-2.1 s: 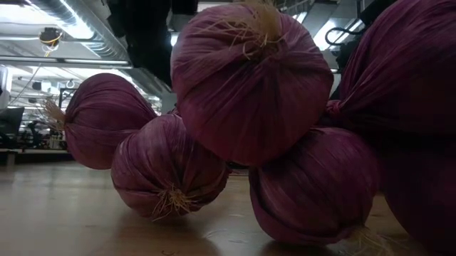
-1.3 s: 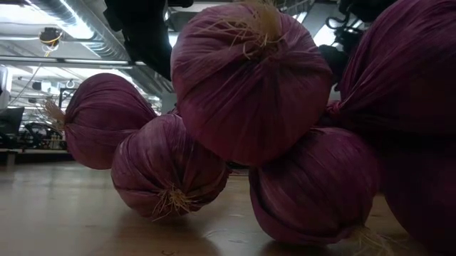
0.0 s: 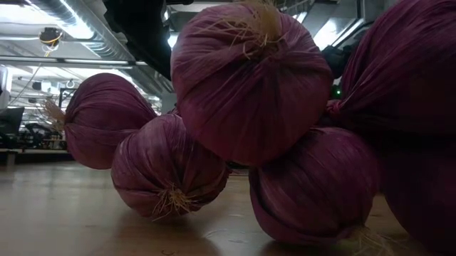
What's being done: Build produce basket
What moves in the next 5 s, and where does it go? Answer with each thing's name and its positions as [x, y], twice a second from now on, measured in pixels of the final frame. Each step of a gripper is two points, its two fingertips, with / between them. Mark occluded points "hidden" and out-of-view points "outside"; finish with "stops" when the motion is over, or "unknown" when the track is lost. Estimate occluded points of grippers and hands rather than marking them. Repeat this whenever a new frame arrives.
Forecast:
robot's right gripper: [311, 146]/[322, 148] [311, 157]/[330, 160] [308, 173]/[324, 173] [312, 174]/[322, 174] [319, 146]/[329, 147] [302, 87]/[309, 94] [279, 53]/[282, 63] [273, 45]/[276, 66] [307, 3]/[291, 39] [426, 90]/[434, 124] outside

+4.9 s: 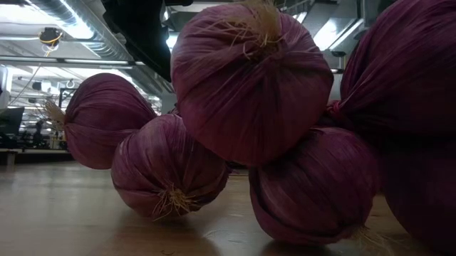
robot's right gripper: outside outside outside outside outside outside [344, 66]/[353, 70] [295, 26]/[307, 25] [272, 48]/[283, 50] [276, 78]/[288, 78] [264, 70]/[275, 73]

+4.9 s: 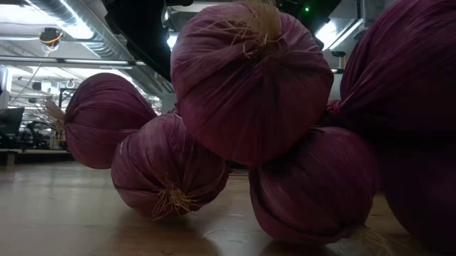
robot's right gripper: [266, 71]/[277, 74] [261, 69]/[272, 74] [260, 69]/[274, 74] [264, 73]/[280, 80] [292, 64]/[303, 81] [370, 50]/[362, 83] [382, 123]/[381, 152] [357, 200]/[368, 205] [352, 190]/[355, 189] [364, 155]/[366, 153] [311, 64]/[315, 61]

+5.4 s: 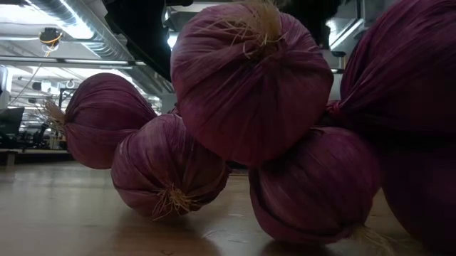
robot's right gripper: [293, 48]/[299, 44] [264, 94]/[268, 93] [224, 74]/[228, 77] [214, 61]/[226, 72] [223, 71]/[238, 79] [289, 81]/[304, 81] [341, 107]/[349, 101] [392, 136]/[377, 120] [389, 81]/[378, 87] [411, 8]/[369, 39] [399, 43]/[366, 65]

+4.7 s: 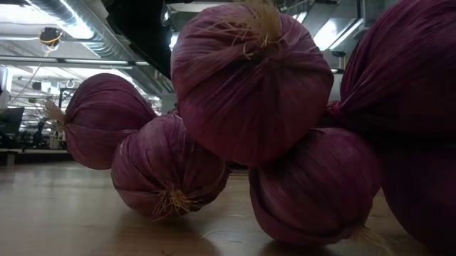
string of red onions: [296, 124] [296, 124] [296, 124] [296, 124] [296, 124] [296, 124] [296, 124] [294, 122] [291, 120] [275, 121] [273, 121]
robot's left gripper: [176, 78]/[174, 73] [176, 78]/[174, 73] [179, 76]/[176, 71] [191, 65]/[191, 57] [206, 55]/[208, 44] outside [274, 27]/[286, 3] [184, 110]/[200, 99] [183, 129]/[204, 120] [190, 121]/[209, 114] [141, 122]/[161, 118]
robot's right gripper: [401, 24]/[365, 50] [404, 41]/[367, 61] [394, 57]/[360, 72] [393, 58]/[360, 73] [392, 64]/[359, 76] [394, 79]/[359, 92] [393, 89]/[359, 101] [393, 91]/[359, 105] [393, 93]/[359, 105] [393, 93]/[359, 105] [393, 98]/[359, 109]

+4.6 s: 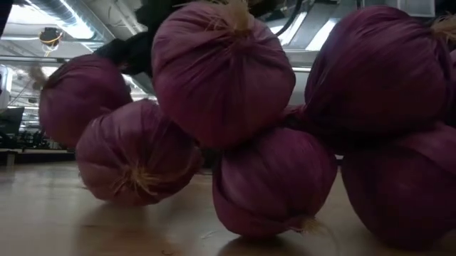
string of red onions: [274, 121] [272, 121] [271, 122] [264, 124] [276, 126] [319, 103] [349, 54] [288, 42] [260, 64] [245, 91] [246, 101]
robot's left gripper: [189, 119]/[208, 112] [137, 121]/[158, 115] [135, 129]/[159, 123] [161, 149]/[182, 144] [184, 141]/[186, 141] [255, 76]/[256, 76] outside outside [247, 18]/[247, 18] [239, 50]/[240, 50] [232, 81]/[232, 81]

